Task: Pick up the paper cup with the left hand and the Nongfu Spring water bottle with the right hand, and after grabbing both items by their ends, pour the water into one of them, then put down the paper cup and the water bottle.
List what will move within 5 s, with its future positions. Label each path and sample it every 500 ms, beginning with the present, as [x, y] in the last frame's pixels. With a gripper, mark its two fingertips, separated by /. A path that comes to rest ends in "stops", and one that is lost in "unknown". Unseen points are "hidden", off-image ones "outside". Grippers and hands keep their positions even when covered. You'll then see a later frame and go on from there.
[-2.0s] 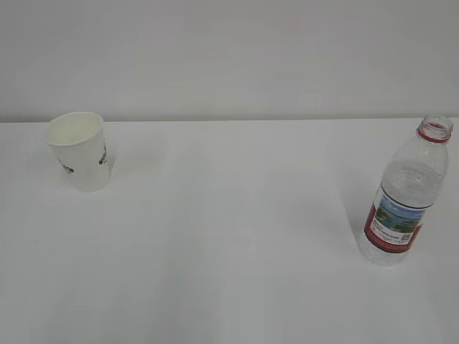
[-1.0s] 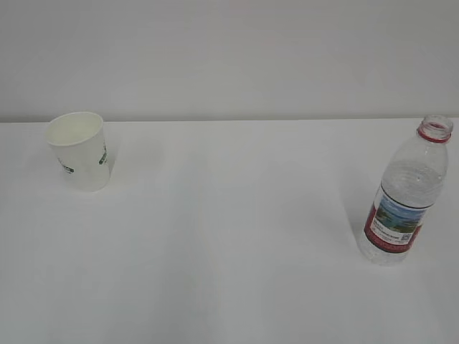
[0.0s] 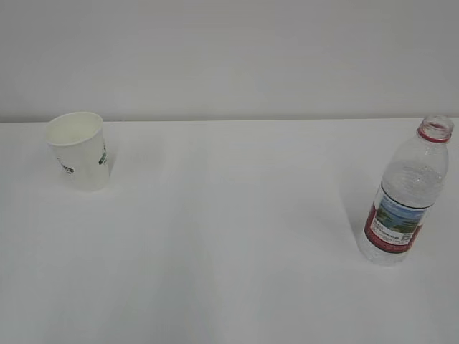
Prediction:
robot's left gripper: outside outside outside outside outside outside outside outside/[19, 133] outside/[31, 146] [19, 154]/[55, 162] [33, 193]/[66, 201]
robot's right gripper: outside outside outside outside outside outside outside [445, 178]/outside [430, 206]/outside [414, 220]/[457, 213] [406, 251]/[447, 247]

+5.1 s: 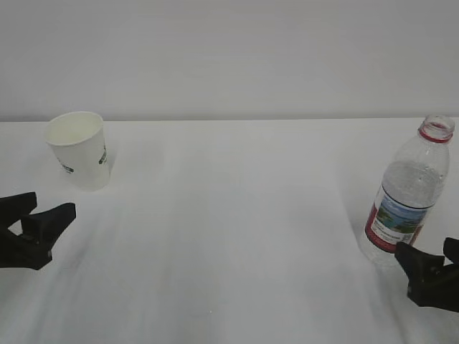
clear water bottle with red label: [404, 195] [404, 194] [402, 192] [402, 192] [404, 192] [407, 192] [420, 195] [434, 197] [448, 198] [454, 200] [455, 200]
robot's left gripper: [34, 201]/[66, 209] [34, 201]/[67, 209] [34, 201]/[67, 209] [34, 201]/[67, 209] [34, 201]/[67, 209] [34, 201]/[67, 209] [35, 201]/[67, 209] [35, 201]/[67, 209] [35, 201]/[67, 209] [32, 199]/[65, 207] [24, 172]/[67, 176]
robot's right gripper: [405, 254]/[446, 250] [386, 233]/[426, 227] [384, 215]/[430, 210] [373, 209]/[417, 205] [372, 202]/[413, 198] [379, 201]/[406, 199] [379, 201]/[406, 199] [411, 208]/[440, 208] [433, 192]/outside [440, 193]/outside [440, 195]/outside

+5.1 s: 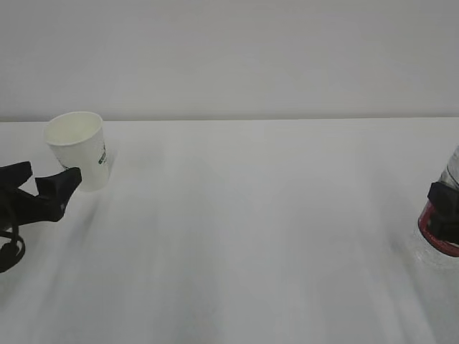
white paper cup: [80, 150] [80, 149] [81, 147] [83, 145] [86, 143] [88, 140] [90, 139] [89, 136] [91, 135] [99, 132] [112, 116]
clear water bottle with red label: [455, 201] [453, 187] stops
robot's left gripper: [29, 169]/[73, 173] [48, 157]/[90, 161] [56, 161]/[96, 162] [66, 164]/[104, 164] [70, 166]/[107, 166] [73, 155]/[109, 155] [79, 150]/[114, 150] [79, 144]/[115, 144] [83, 144]/[111, 144] [91, 139]/[118, 141] [108, 119]/[134, 124]
robot's right gripper: [440, 194]/outside [437, 179]/outside [437, 178]/outside [437, 178]/outside [436, 177]/outside [436, 177]/outside [436, 178]/outside [436, 178]/outside [436, 178]/outside [435, 182]/outside [434, 183]/outside

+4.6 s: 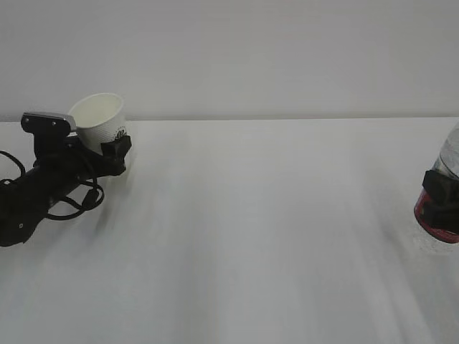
white paper cup: [101, 131] [115, 113] [140, 120] [200, 151] [269, 189] [316, 228] [342, 245] [359, 257] [365, 251] [367, 243] [368, 238]
clear water bottle with red label: [452, 186] [452, 187] [452, 188] [452, 189] [452, 195] [455, 199] [457, 205] [457, 204] [458, 178] [458, 161] [458, 149]
robot's left gripper: [95, 137]/[122, 140] [114, 118]/[139, 124] [145, 127]/[165, 137] [203, 154]/[221, 171] [269, 193]/[286, 219] [311, 227]/[330, 261] [336, 243]/[358, 280] [351, 256]/[376, 298] [352, 246]/[376, 288] [353, 239]/[377, 280] [356, 232]/[382, 273]
robot's right gripper: [434, 182]/outside [434, 184]/outside [433, 186]/outside [433, 187]/outside [432, 194]/outside [444, 189]/outside [454, 200]/outside [455, 206]/outside outside outside outside

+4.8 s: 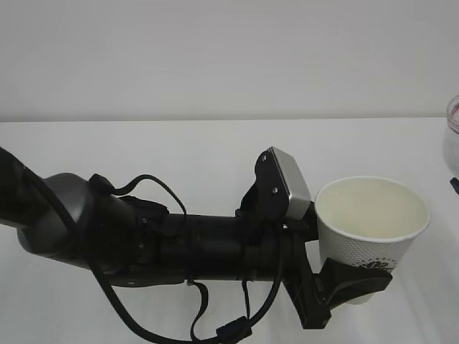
white paper cup: [368, 237] [369, 239] [370, 242] [372, 248] stops
clear water bottle with red label: [458, 150] [458, 146] [457, 144] [452, 152] [449, 156] [448, 157] [447, 158] stops
robot's left gripper: [356, 232]/[382, 273] [358, 235]/[382, 277] [357, 236]/[382, 278] [359, 243]/[383, 287] stops

